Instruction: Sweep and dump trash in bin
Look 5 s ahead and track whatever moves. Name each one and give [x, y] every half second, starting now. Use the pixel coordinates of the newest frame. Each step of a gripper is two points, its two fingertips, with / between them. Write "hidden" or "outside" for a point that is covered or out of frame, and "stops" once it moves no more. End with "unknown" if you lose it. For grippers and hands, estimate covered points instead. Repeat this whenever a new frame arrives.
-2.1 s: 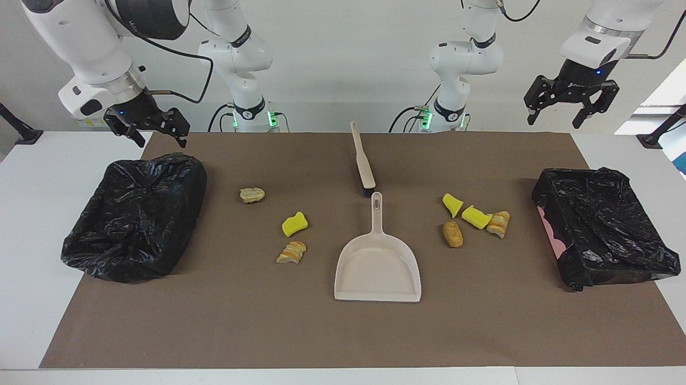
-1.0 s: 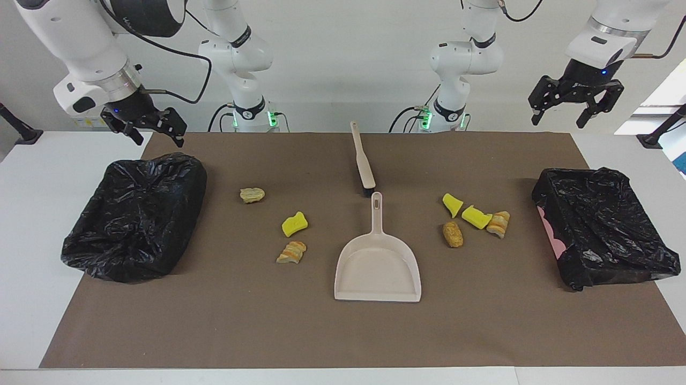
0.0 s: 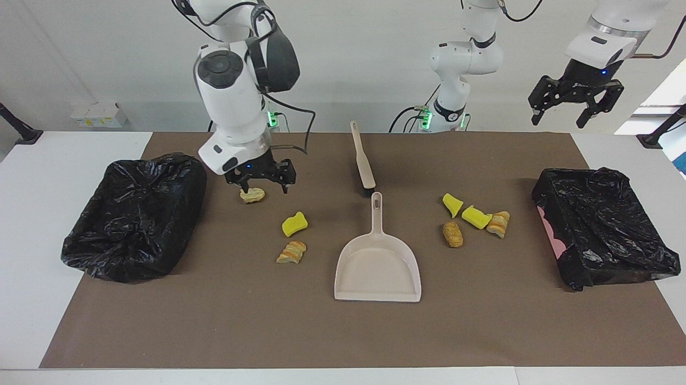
beige dustpan: [377, 263] [377, 263] [377, 263] [377, 263] [377, 263] [378, 263] [364, 263] [336, 258] [313, 251] [321, 237] [320, 219]
robot's right gripper: [251, 191]/[287, 191] [311, 211]/[345, 213] [346, 213]/[377, 215] [353, 214]/[383, 216] [361, 219]/[387, 217] [369, 220]/[379, 219] [356, 216]/[367, 215] [308, 209]/[319, 206] [282, 207]/[292, 202] [285, 201]/[293, 194] [274, 200]/[279, 191]

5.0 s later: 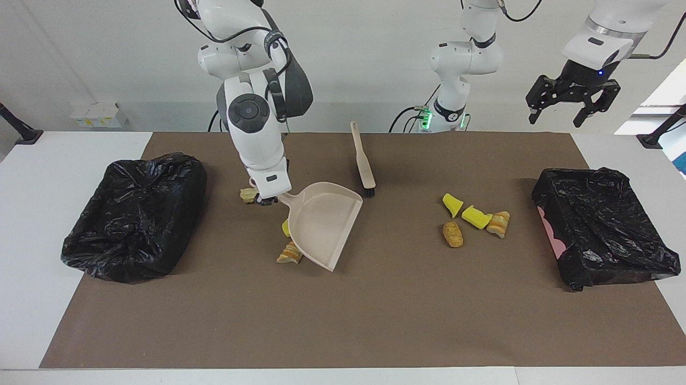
beige dustpan: [320, 219] [314, 210] [310, 210] [310, 211] [311, 211] [312, 211] [315, 211] [316, 211] [331, 208] [349, 207] [358, 207]
beige hand brush: [363, 161] [363, 161] [363, 161] [363, 161] [363, 161] [363, 161] [363, 161] [373, 166] [412, 178] [459, 193] [511, 203]
robot's left gripper: [535, 121]/[577, 123] [460, 117]/[497, 122] [387, 118]/[417, 121] [351, 128]/[376, 128] [348, 139]/[367, 138] [349, 137]/[363, 136] [350, 137]/[361, 136] [360, 138]/[366, 137] [393, 146]/[400, 144] [440, 161]/[448, 159] [489, 167]/[497, 165]
robot's right gripper: [275, 200]/[280, 191] [269, 202]/[271, 192] [265, 205]/[267, 195] [269, 208]/[270, 199] [271, 209]/[271, 200] [272, 209]/[272, 200] [274, 210]/[274, 201] [276, 210]/[276, 201] [291, 207]/[290, 199] [315, 203]/[315, 195] [320, 205]/[320, 197]

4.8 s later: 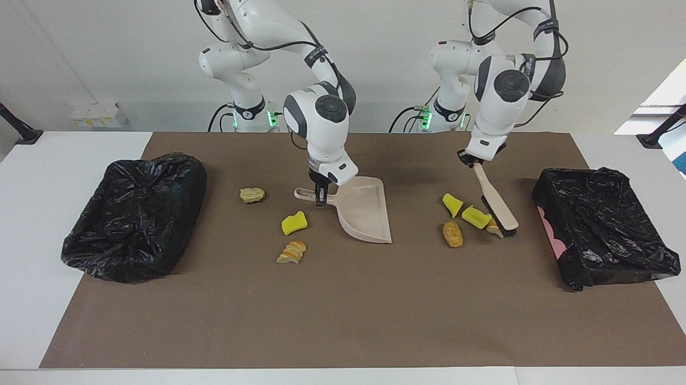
beige hand brush: [494, 201] [528, 204] [517, 203] [483, 203] [440, 197] [395, 188] [393, 191] [433, 211] [462, 223] [457, 219] [425, 204]
small yellow sponge piece: [452, 204] [452, 204] [452, 204] [447, 203] [418, 196] [375, 189] [360, 191] stops
yellow sponge piece: [476, 217] [476, 217] [474, 217] [455, 220] [409, 220] [360, 219] [348, 217] stops
striped croissant piece: [498, 224] [498, 224] [497, 224] [480, 225] [429, 216] [377, 209] [364, 212] [371, 216] stops
brown bread roll: [452, 234] [452, 234] [452, 234] [451, 235] [444, 237] [442, 236] [442, 236] [442, 236] [442, 236] [430, 233] [405, 226]
robot's left gripper: [471, 166]/[479, 164] [506, 169]/[513, 167] [498, 169]/[505, 167] [466, 167]/[473, 166] [427, 162]/[434, 162] [390, 150]/[397, 152] [388, 155]/[395, 156] [439, 179]/[447, 181] [474, 189]/[482, 190] [469, 184]/[476, 186] [430, 167]/[437, 170]

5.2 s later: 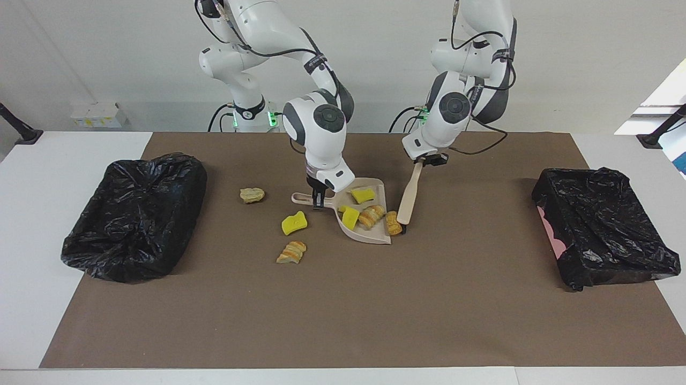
beige dustpan: [357, 210] [353, 211] [345, 215] [322, 218] [280, 217] [224, 217] [163, 208] [108, 189] [87, 180] [79, 174] [71, 164]
beige hand brush: [408, 198] [393, 192] [399, 192] [398, 181] [379, 153] [375, 148] stops
small yellow sponge piece: [362, 195] [359, 196] [352, 199] [331, 201] [291, 199] [239, 200] [181, 192] [129, 175] [114, 170] [116, 170] [127, 184]
yellow sponge piece: [348, 216] [341, 213] [333, 216] [310, 219] [269, 219] [212, 220] [150, 211] [95, 191] [84, 185] [96, 189] [107, 188]
striped croissant piece: [371, 216] [361, 212] [352, 216] [330, 219] [289, 218] [235, 219] [175, 210] [123, 192] [113, 189] [128, 198] [126, 205]
brown bread roll: [392, 222] [368, 222] [361, 227] [339, 231] [298, 231] [242, 233] [178, 226] [122, 208] [112, 207] [126, 222] [124, 226]
robot's left gripper: [415, 163]/[422, 165] [395, 157]/[402, 159] [400, 159]/[407, 160] [381, 149]/[387, 149] [368, 125]/[375, 125] [365, 123]/[371, 122] [359, 128]/[374, 127] [359, 153]/[386, 153] [392, 187]/[421, 186] [439, 207]/[471, 205] [493, 177]/[531, 179]
robot's right gripper: [317, 208]/[317, 200] [314, 209]/[315, 201] [302, 214]/[304, 205] [284, 218]/[285, 209] [236, 218]/[238, 209] [174, 219]/[177, 210] [103, 207]/[109, 197] [44, 177]/[50, 167] [25, 168]/[31, 158] [17, 158]/[23, 147] [8, 138]/[14, 127]

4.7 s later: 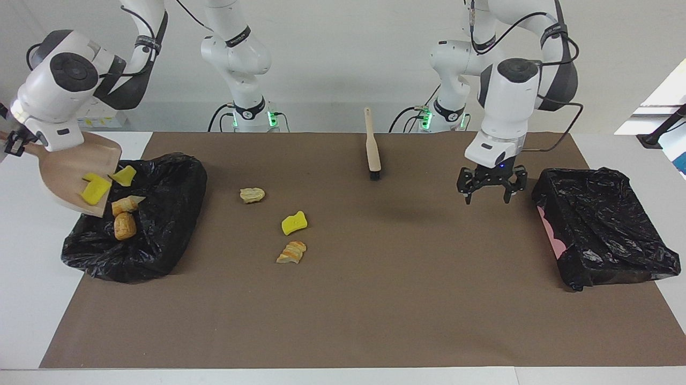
beige dustpan: [73, 169] [71, 159] [99, 162] [162, 182] [231, 213] [286, 236] [332, 250] [358, 258] [365, 260] stops
small yellow sponge piece: [123, 175] [131, 191] [139, 191] stops
yellow sponge piece: [94, 188] [117, 188] hidden [118, 187] stops
robot's left gripper: [469, 203]/[504, 201] [513, 154]/[553, 158] [525, 134]/[567, 139] [527, 129]/[570, 134] [528, 129]/[570, 134] [527, 129]/[570, 134] [527, 129]/[570, 134] [527, 128]/[569, 133] [524, 125]/[565, 130] [494, 139]/[534, 144] [420, 171]/[455, 175]
robot's right gripper: [8, 150]/[13, 139] [4, 131]/[10, 121] [29, 130]/[36, 120] [109, 160]/[115, 152] [184, 186]/[192, 179] [251, 199]/[260, 194] [315, 203]/[325, 201] [356, 218]/[366, 217] [355, 213]/[379, 213] [359, 176]/[387, 174] [367, 142]/[393, 141]

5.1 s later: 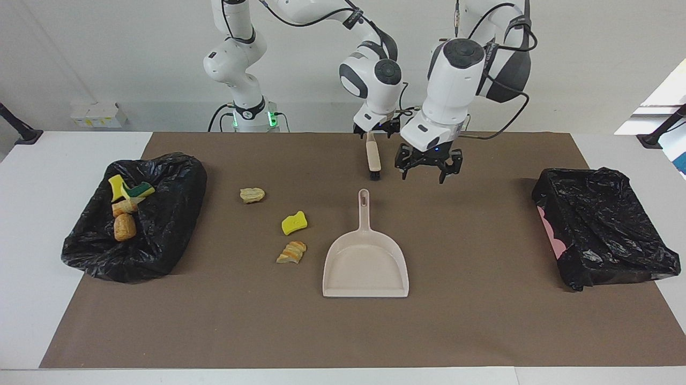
beige dustpan: [366, 260] [366, 260] [366, 260] [366, 260] [366, 260] [372, 259] [376, 254] [374, 243] [367, 233] [362, 226] [362, 223]
beige hand brush: [372, 147] [372, 147] hidden [347, 156] [308, 168] [264, 181] [244, 181] [254, 186] [276, 199] [261, 212] [265, 223]
pale ridged pastry piece: [252, 195] [252, 195] [252, 195] [252, 195] [252, 195] [252, 195] [248, 195] [258, 204] [286, 218] stops
robot's left gripper: [406, 178]/[440, 181] [360, 199]/[391, 200] [358, 208]/[388, 208] [353, 214]/[381, 213] [358, 217]/[375, 217] [364, 219]/[374, 219] [394, 208]/[404, 210] [402, 204]/[411, 210] [406, 204]/[412, 212] [404, 205]/[408, 213] [402, 202]/[406, 210]
robot's right gripper: [363, 137]/[388, 136] [357, 125]/[376, 125] [365, 127]/[371, 127] [354, 130]/[360, 131] [314, 138]/[322, 139] [273, 153]/[281, 156] [256, 149]/[262, 152] [264, 158]/[271, 161] [285, 171]/[293, 173] [270, 179]/[278, 181] [264, 192]/[272, 193]

